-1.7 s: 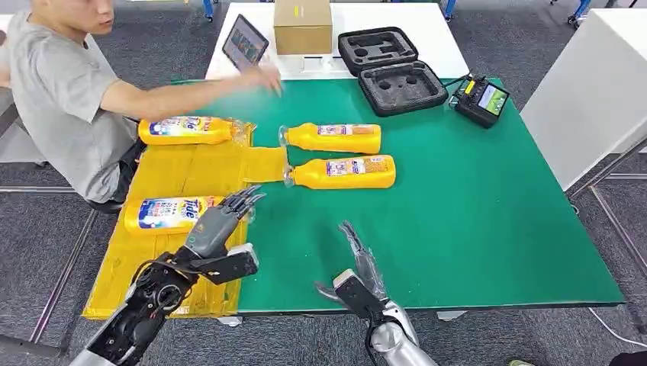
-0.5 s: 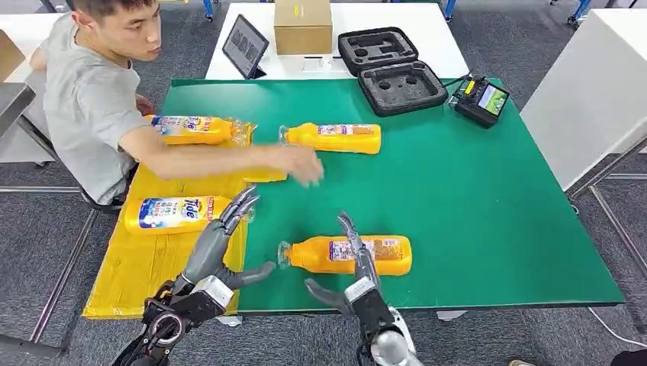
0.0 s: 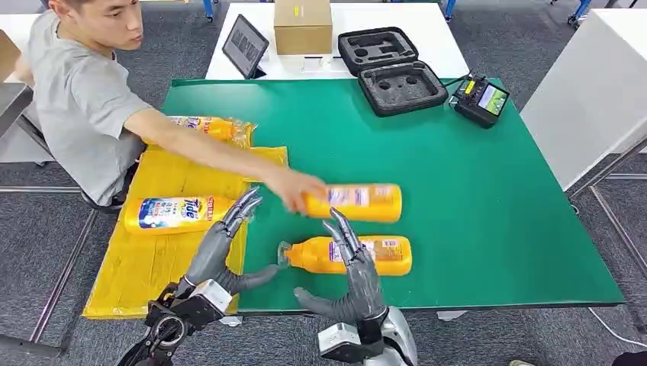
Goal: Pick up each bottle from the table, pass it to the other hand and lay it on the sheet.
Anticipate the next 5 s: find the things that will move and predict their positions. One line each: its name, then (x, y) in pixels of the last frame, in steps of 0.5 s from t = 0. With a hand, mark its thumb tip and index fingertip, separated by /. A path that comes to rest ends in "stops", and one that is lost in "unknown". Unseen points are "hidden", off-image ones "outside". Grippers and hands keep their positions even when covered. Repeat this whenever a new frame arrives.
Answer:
orange detergent bottle: (347, 255) (347, 255) (347, 255) (347, 255) (347, 255) (347, 255) (347, 255) (347, 253) (346, 248) (336, 241) (332, 238)
orange detergent bottle: (187, 214) (187, 214) (187, 214) (187, 214) (187, 214) (187, 214) (187, 214) (186, 176) (186, 158) stops
left robot hand: (278, 268)/(262, 197) (279, 269)/(262, 198) (280, 270)/(264, 201) (280, 276)/(267, 205) (281, 279)/(270, 207) (283, 276)/(273, 206) (287, 280)/(279, 207) (289, 280)/(284, 206) (289, 277)/(285, 204) (287, 268)/(278, 198) (284, 264)/(268, 201)
right robot hand: (295, 291)/(323, 222) (305, 282)/(318, 221) (316, 276)/(320, 218) (333, 274)/(339, 216) (351, 277)/(358, 220) (363, 282)/(370, 226) (365, 284)/(372, 230) (363, 278)/(364, 231) (362, 272)/(362, 230) (358, 267)/(357, 226) (355, 266)/(355, 225)
person's right hand: (321, 187)/(328, 198) (291, 124)/(299, 137) (229, 65)/(236, 75) (166, 57)/(163, 61) (152, 73)/(147, 75) (162, 78)/(171, 81) (124, 42)/(132, 51) (162, 116)/(163, 131) (156, 94)/(160, 106) (153, 73)/(161, 80) (161, 81)/(171, 85)
person's left hand: outside outside (119, 97)/(121, 106) outside outside outside outside (104, 88)/(111, 98) (102, 86)/(108, 96) outside outside

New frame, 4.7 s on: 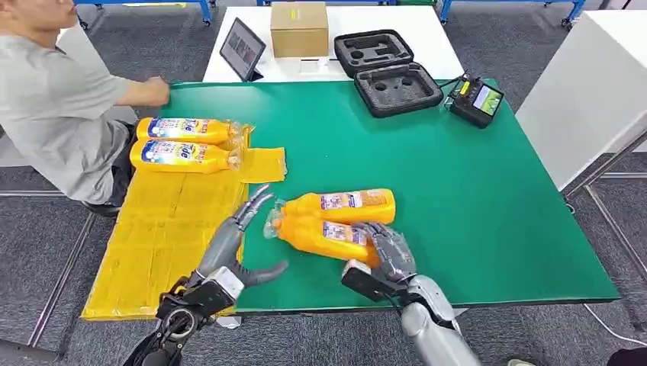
orange detergent bottle: (331, 239) (332, 237) (334, 235) (336, 234) (331, 236) (326, 238) (320, 241) (315, 245) (310, 249) stops
left robot hand: (286, 264)/(273, 194) (283, 265)/(265, 206) (280, 265)/(257, 218) (277, 266)/(249, 231) (290, 271)/(264, 237) (303, 277)/(279, 243) (315, 282)/(294, 250) (313, 274)/(293, 236) (310, 267)/(291, 223) (307, 259)/(290, 209) (320, 259)/(303, 219)
right robot hand: (356, 265)/(353, 224) (355, 266)/(357, 226) (355, 267)/(362, 227) (354, 268)/(366, 228) (349, 270)/(361, 230) (344, 273)/(355, 232) (339, 275)/(350, 234) (333, 280)/(344, 237) (328, 284)/(338, 241) (322, 289)/(332, 245) (323, 287)/(334, 243)

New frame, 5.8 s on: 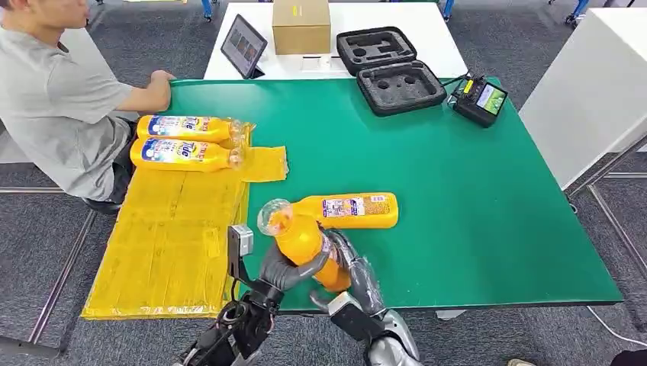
orange detergent bottle: (307, 249) (298, 237) (281, 220) (244, 207) (213, 199) (202, 202) (207, 209) (207, 213) (206, 214) (203, 215) (199, 217)
left robot hand: (328, 251)/(314, 222) (319, 242)/(307, 212) (306, 221)/(290, 198) (255, 226)/(254, 184) (221, 226)/(227, 176) (219, 226)/(220, 181) (223, 232)/(224, 189) (224, 235)/(224, 193) (224, 235)/(224, 194) (223, 236)/(221, 194) (221, 236)/(216, 193)

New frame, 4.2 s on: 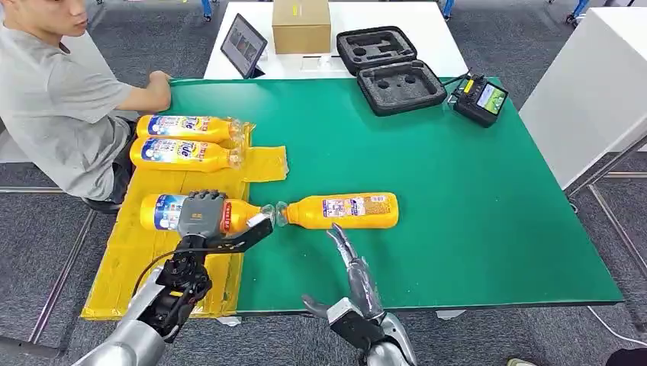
orange detergent bottle: (205, 214) (201, 216) (197, 218) (195, 220) (199, 223) (199, 226) (198, 226) (197, 226) (196, 226) (183, 207) (171, 187)
left robot hand: (223, 236)/(223, 194) (222, 236)/(219, 193) (221, 236)/(215, 193) (221, 236)/(213, 192) (227, 237)/(220, 190) (241, 234)/(238, 191) (255, 230)/(250, 186) (269, 226)/(260, 179) (282, 222)/(271, 172) (290, 231)/(271, 173) (297, 241)/(273, 176)
right robot hand: (303, 297)/(328, 231) (302, 294)/(326, 228) (300, 291)/(324, 225) (299, 288)/(322, 223) (298, 286)/(322, 223) (301, 288)/(325, 223) (304, 290)/(324, 226) (305, 292)/(322, 228) (307, 295)/(321, 231) (339, 272)/(351, 214) (372, 250)/(380, 198)
person's right hand: (165, 76)/(173, 79) (165, 77)/(173, 80) (165, 77)/(174, 81) (166, 78)/(174, 82) (167, 77)/(176, 81) (166, 77)/(174, 80) (169, 108)/(176, 116) (174, 148)/(179, 162) (178, 187)/(181, 207) (166, 180)/(164, 199) (149, 147)/(145, 161)

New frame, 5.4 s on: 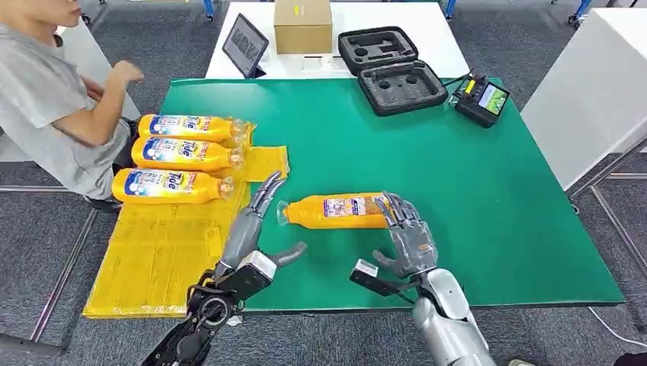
orange detergent bottle: (341, 211) (341, 211) (341, 211) (341, 211) (341, 211) (341, 211) (341, 211) (341, 211) (342, 211) (343, 210) (327, 206)
left robot hand: (305, 246)/(285, 179) (311, 243)/(293, 176) (315, 243)/(297, 177) (316, 239)/(300, 174) (316, 238)/(299, 173) (316, 238)/(299, 173) (317, 238)/(300, 174) (318, 238)/(299, 174) (312, 235)/(299, 174) (301, 231)/(300, 175) (285, 211)/(251, 152)
right robot hand: (374, 253)/(375, 199) (369, 253)/(366, 200) (365, 246)/(361, 195) (354, 237)/(353, 184) (351, 239)/(348, 187) (353, 242)/(348, 191) (358, 239)/(352, 193) (360, 234)/(355, 194) (361, 231)/(356, 195) (362, 231)/(357, 194) (354, 231)/(349, 197)
person's right hand: (134, 71)/(143, 78) (156, 78)/(164, 82) (171, 76)/(186, 78) (171, 75)/(185, 78) (171, 75)/(183, 78) stops

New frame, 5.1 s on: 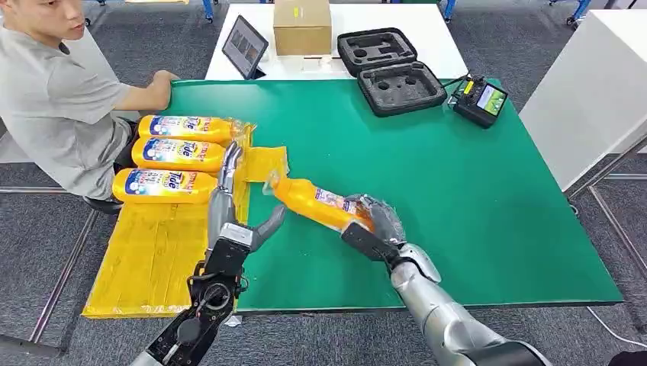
orange detergent bottle: (323, 205) (316, 223) (315, 221) (314, 221) (313, 220) (314, 218) (314, 216) (314, 209) (331, 198) (326, 185) (311, 184)
left robot hand: (282, 207)/(242, 148) (284, 208)/(238, 149) (286, 209)/(243, 150) (289, 211)/(247, 149) (292, 210)/(251, 148) (296, 209)/(256, 148) (298, 209)/(260, 148) (284, 200)/(234, 142) (259, 197)/(200, 158) (293, 227)/(264, 193) (306, 236)/(288, 203)
right robot hand: (353, 232)/(348, 198) (343, 251)/(336, 210) (339, 252)/(333, 207) (340, 252)/(335, 205) (342, 250)/(340, 202) (345, 246)/(344, 203) (348, 243)/(348, 205) (342, 253)/(350, 209) (346, 247)/(365, 206) (339, 238)/(361, 195) (326, 238)/(345, 193)

